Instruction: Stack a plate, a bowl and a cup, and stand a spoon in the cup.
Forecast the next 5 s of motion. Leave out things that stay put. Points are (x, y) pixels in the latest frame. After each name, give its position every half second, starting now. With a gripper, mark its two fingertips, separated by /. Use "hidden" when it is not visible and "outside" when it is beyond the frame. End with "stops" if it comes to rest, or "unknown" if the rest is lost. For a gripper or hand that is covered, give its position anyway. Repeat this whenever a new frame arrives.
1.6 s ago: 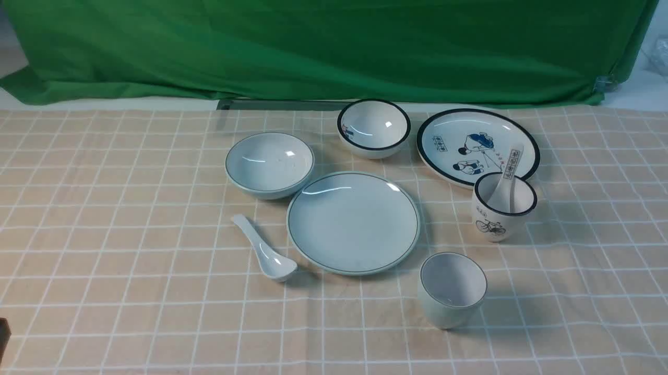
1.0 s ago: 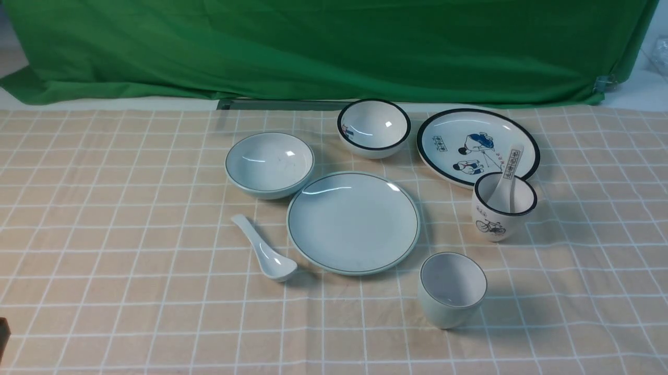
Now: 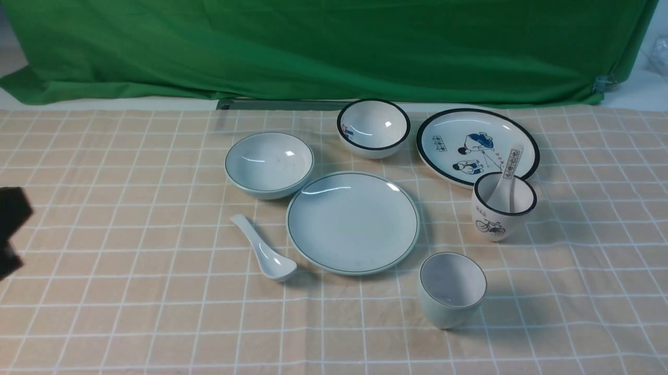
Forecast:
plain pale bowl: (269, 165) (269, 165) (269, 165) (269, 164) (299, 161) (341, 191) (357, 213) stops
plain pale cup: (452, 290) (452, 290) (452, 290) (452, 290) (452, 290) (452, 290) (452, 290) (452, 290) (435, 256) (402, 194) (371, 199)
robot's left gripper: (26, 200)/(26, 200) (199, 228)/(199, 228) (258, 169)/(268, 179) (267, 176)/(279, 199) (276, 181)/(276, 183) (363, 243)/(364, 246) (366, 248)/(368, 262) (347, 109)/(359, 124) (199, 257)/(199, 257) (171, 257)/(171, 257) (170, 257)/(171, 257)
robot's right gripper: outside outside outside outside outside outside (667, 323)/outside (508, 302)/(530, 280) (409, 309)/(433, 287) (378, 216)/(383, 212) (341, 222)/(346, 218)

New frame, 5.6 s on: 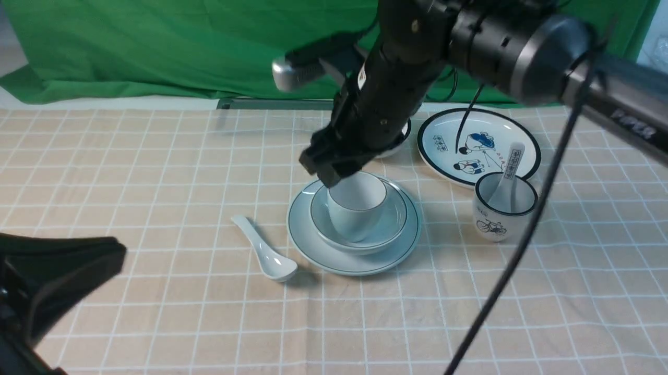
plain white ceramic spoon: (266, 251) (266, 251) (266, 251) (265, 231) (305, 192) (362, 149) (352, 135) (348, 155) (351, 172) stops
robot's left gripper: (115, 255)/(115, 255) (62, 259)/(62, 259) (66, 262)/(66, 262) (66, 262)/(66, 262) (67, 257)/(67, 257) (74, 225)/(74, 225) (75, 220)/(75, 220) (76, 220)/(76, 220) (79, 220)/(79, 220) (74, 252)/(74, 252) (117, 306)/(117, 306)
robot's right gripper: (321, 179)/(348, 162) (234, 253)/(260, 230) (234, 245)/(260, 225) (243, 242)/(254, 234) (255, 158)/(267, 148) (338, 106)/(352, 101) (335, 125)/(348, 121) (332, 133)/(345, 128) (330, 129)/(350, 122) (432, 185)/(442, 177) (539, 282)/(541, 280)

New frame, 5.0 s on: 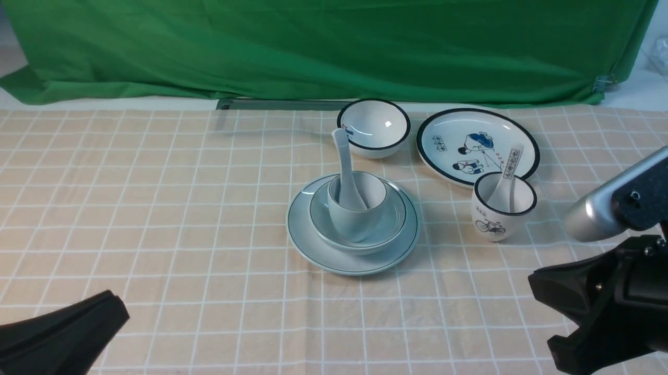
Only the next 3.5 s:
robot's left gripper: (117, 306)/(117, 306) (135, 332)/(135, 332) (135, 334)/(135, 334) (135, 334)/(135, 334) (89, 301)/(89, 301) (5, 331)/(6, 331) (1, 327)/(1, 327) (1, 327)/(1, 327)
robot's right gripper: (539, 282)/(541, 280) (619, 277)/(621, 276) outside outside outside outside stops

